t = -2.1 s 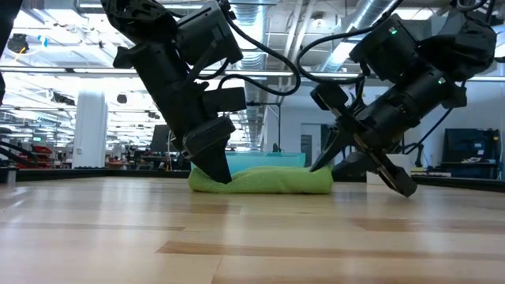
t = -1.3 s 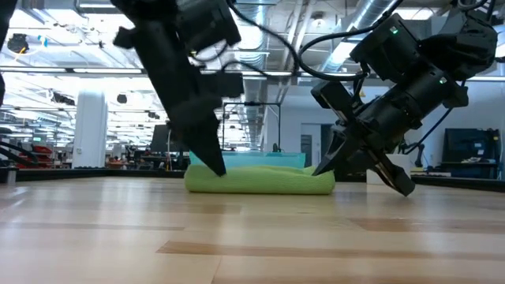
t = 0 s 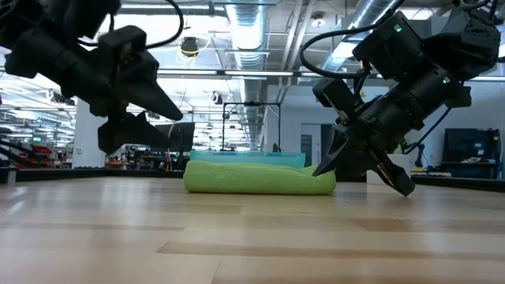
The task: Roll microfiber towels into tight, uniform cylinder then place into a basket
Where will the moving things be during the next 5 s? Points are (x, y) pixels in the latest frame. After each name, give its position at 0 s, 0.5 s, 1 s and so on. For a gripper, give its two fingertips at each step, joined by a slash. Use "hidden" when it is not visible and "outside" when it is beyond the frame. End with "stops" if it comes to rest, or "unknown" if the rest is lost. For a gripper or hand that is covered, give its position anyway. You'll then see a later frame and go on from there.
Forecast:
green microfiber towel: (260, 178) (260, 178) (260, 179) (260, 178) (261, 176) (258, 166) (251, 151) (246, 130) (250, 110) (253, 137) (254, 151)
robot's left gripper: (174, 142)/(181, 118) (192, 172)/(204, 152) (199, 191)/(214, 177) (207, 185)/(207, 185) (213, 179)/(213, 179) (214, 162)/(214, 162) (213, 144)/(213, 144) (217, 120)/(217, 120) (220, 104)/(220, 104) (222, 129)/(222, 129) (219, 150)/(219, 150)
robot's right gripper: (320, 191)/(322, 192) (320, 190)/(321, 192) (320, 190)/(322, 193) (319, 190)/(321, 192) (310, 186)/(311, 187) (302, 178)/(303, 179) (275, 149)/(276, 149) (262, 132)/(262, 133) (262, 103)/(263, 103) (272, 125)/(272, 125) (282, 146)/(282, 146)

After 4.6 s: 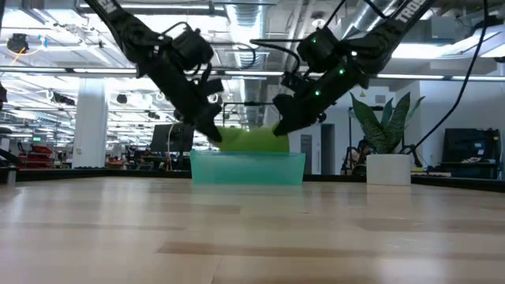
green microfiber towel: (254, 145) (254, 153) (254, 160) (256, 164) (257, 168) stops
robot's left gripper: (220, 138)/(220, 138) (217, 152)/(217, 152) (220, 147)/(224, 147) (217, 114)/(221, 115) (210, 116)/(213, 117) (208, 114)/(211, 115) (179, 105)/(181, 103) (143, 60)/(142, 56) (122, 41)/(122, 41) (130, 47)/(130, 47) (135, 64)/(135, 64)
robot's right gripper: (274, 132)/(275, 132) (282, 148)/(283, 148) (285, 151)/(286, 151) (287, 154)/(288, 154) (287, 148)/(295, 148) (282, 136)/(290, 137) (306, 83)/(310, 86) (348, 30)/(346, 40) (375, 47)/(369, 57) (396, 52)/(389, 64) (406, 66)/(395, 79)

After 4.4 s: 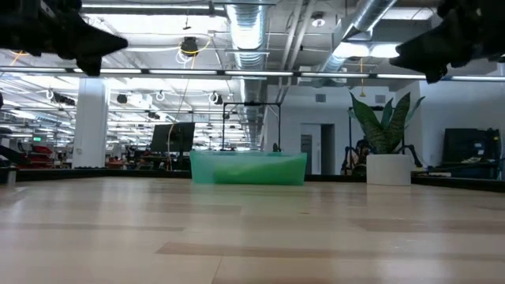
robot's left gripper: (127, 40)/(127, 40) (135, 64)/(135, 64) (135, 68)/(135, 68) stops
robot's right gripper: (393, 49)/(387, 60) (405, 64)/(395, 77) (404, 68)/(395, 81) stops

